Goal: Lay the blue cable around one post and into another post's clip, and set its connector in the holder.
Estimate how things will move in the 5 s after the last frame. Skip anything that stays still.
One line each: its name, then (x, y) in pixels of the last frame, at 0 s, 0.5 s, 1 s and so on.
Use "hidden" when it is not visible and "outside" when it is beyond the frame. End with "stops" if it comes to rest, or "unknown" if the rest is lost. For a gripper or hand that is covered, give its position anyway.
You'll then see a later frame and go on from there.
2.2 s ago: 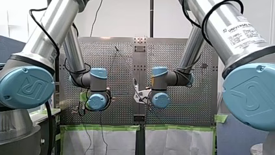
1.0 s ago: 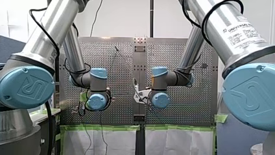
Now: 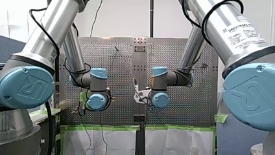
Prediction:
blue cable: (106, 119) (106, 119) (106, 119) (106, 122) (106, 123) (106, 123) (106, 122) (106, 116) (106, 108) (106, 100) (106, 92)
robot's left gripper: (108, 94) (108, 94) (108, 94) (107, 100) (107, 100) (107, 100) (107, 101) (105, 96) (107, 81) (105, 65) (103, 48)
robot's right gripper: (149, 92) (149, 92) (149, 92) (149, 103) (148, 105) (147, 108) (144, 105) (144, 93) (145, 73) (146, 52) (148, 33)

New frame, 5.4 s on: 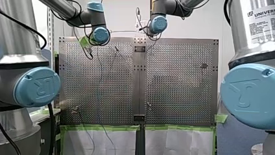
blue cable: (106, 86) (106, 87) (105, 89) (107, 90) (110, 90) (111, 86) (109, 83) (110, 86) (110, 89) (112, 91) (113, 90)
robot's left gripper: (100, 34) (99, 37) (100, 43) (105, 48) (110, 47) (109, 41) (109, 31) (108, 38) (107, 45) (108, 60) (108, 61)
robot's right gripper: (149, 32) (149, 39) (151, 32) (152, 25) (152, 34) (157, 43) (158, 51) (158, 53) (158, 58) (161, 72) (170, 81)

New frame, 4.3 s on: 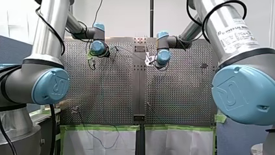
blue cable: (111, 92) (113, 90) (114, 89) (116, 88) (118, 88) (120, 88) (121, 88) (121, 89) (121, 91) (122, 94) (122, 95)
robot's left gripper: (108, 55) (108, 61) (108, 61) (106, 61) (106, 61) (107, 61) stops
robot's right gripper: (159, 66) (166, 78) (175, 84) (178, 98) (184, 107) (185, 108) (183, 109) (181, 115) (182, 125) (184, 140) outside

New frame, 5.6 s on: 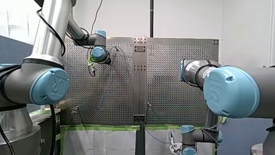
robot's left gripper: (109, 61) (109, 61) (109, 61) (110, 61) (110, 61) (110, 61) (106, 56) (100, 49) (98, 43) (102, 44) (102, 32)
robot's right gripper: (185, 144) (183, 134) (184, 125) (182, 117) stops

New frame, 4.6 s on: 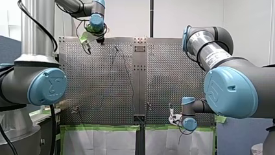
robot's left gripper: (101, 40) (102, 31) (108, 29) (107, 28) (105, 32) (105, 32) (101, 31) (101, 30) (105, 29) (110, 27) (111, 26)

